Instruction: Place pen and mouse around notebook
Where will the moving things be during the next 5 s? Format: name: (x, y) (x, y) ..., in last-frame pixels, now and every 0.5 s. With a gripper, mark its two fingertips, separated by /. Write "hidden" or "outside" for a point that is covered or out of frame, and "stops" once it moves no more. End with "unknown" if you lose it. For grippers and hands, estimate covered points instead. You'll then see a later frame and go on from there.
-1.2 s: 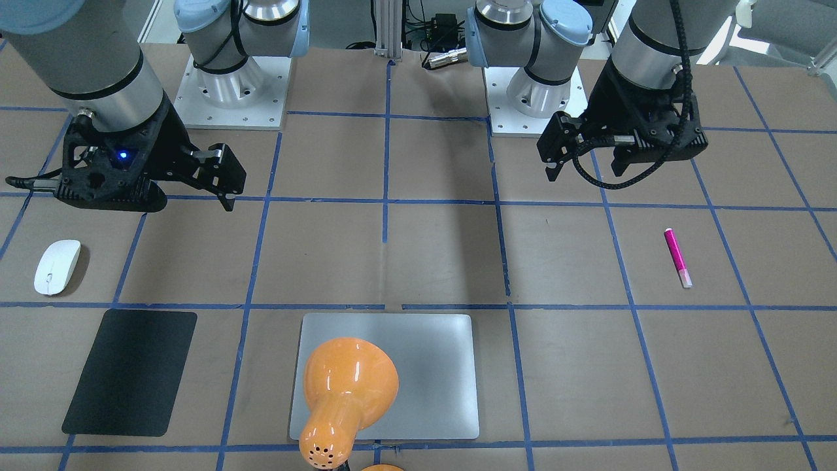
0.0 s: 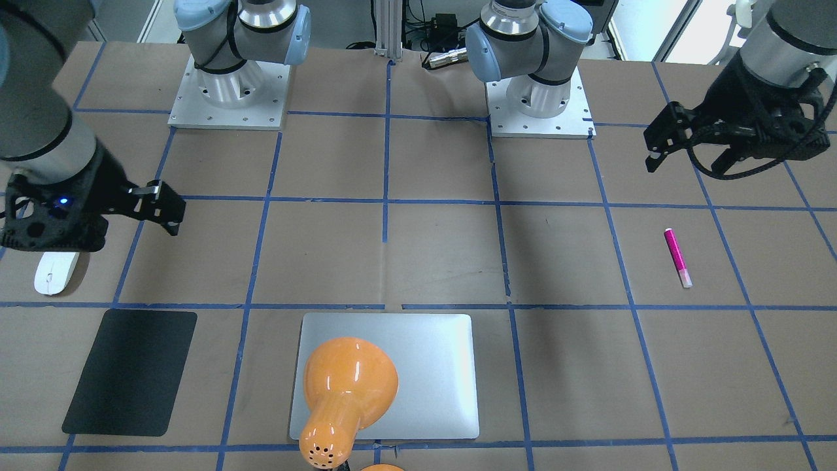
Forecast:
white computer mouse: (58, 267) (58, 267) (58, 267) (58, 267) (58, 267) (76, 295) (103, 336) (120, 352) (136, 361) stops
robot's left gripper: (707, 173)/(646, 169) (740, 184)/(689, 176) (723, 219)/(679, 216) (710, 242)/(669, 239) (693, 249)/(674, 248) (689, 250)/(676, 249) (692, 250)/(679, 249) (687, 250)/(674, 249) (680, 249)/(667, 249) (676, 249)/(668, 249) (680, 243)/(673, 244)
robot's right gripper: (177, 229)/(112, 229) (96, 264)/(39, 268) (80, 265)/(28, 271) (82, 263)/(32, 268) (78, 266)/(43, 270) (68, 284)/(33, 287) (118, 332)/(80, 335) (149, 358)/(113, 360) (157, 359)/(117, 361) (156, 345)/(95, 347) (230, 248)/(161, 250)

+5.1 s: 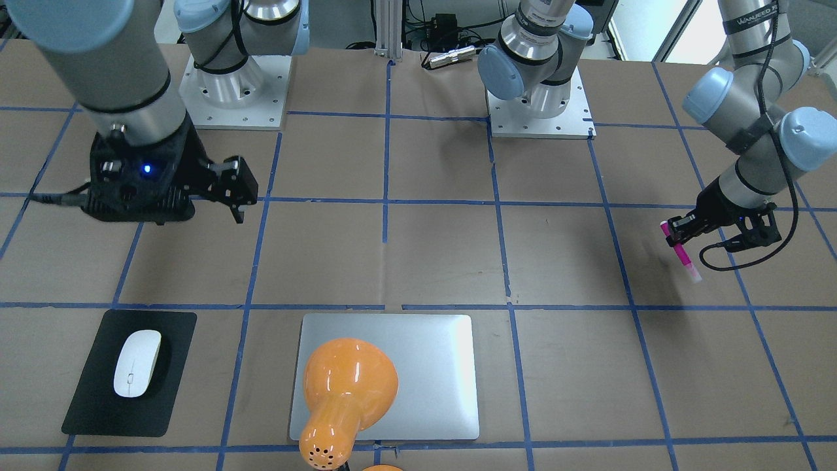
pink pen with white cap: (681, 251) (614, 263) (537, 260) (460, 256) (398, 253) (392, 255) (387, 257) stops
robot's left gripper: (675, 242)/(668, 243) (604, 253)/(599, 257) (486, 249)/(483, 255) (405, 245)/(403, 252) (377, 251)/(376, 258) (380, 243)/(375, 266) (433, 210)/(400, 241) (548, 176)/(493, 184) (606, 173)/(545, 172) stops
robot's right gripper: (239, 219)/(168, 220) (249, 178)/(180, 180) (248, 204)/(178, 206) (247, 207)/(178, 209) (250, 206)/(181, 209) (254, 203)/(187, 206) (251, 203)/(184, 206) (248, 201)/(180, 203) stops

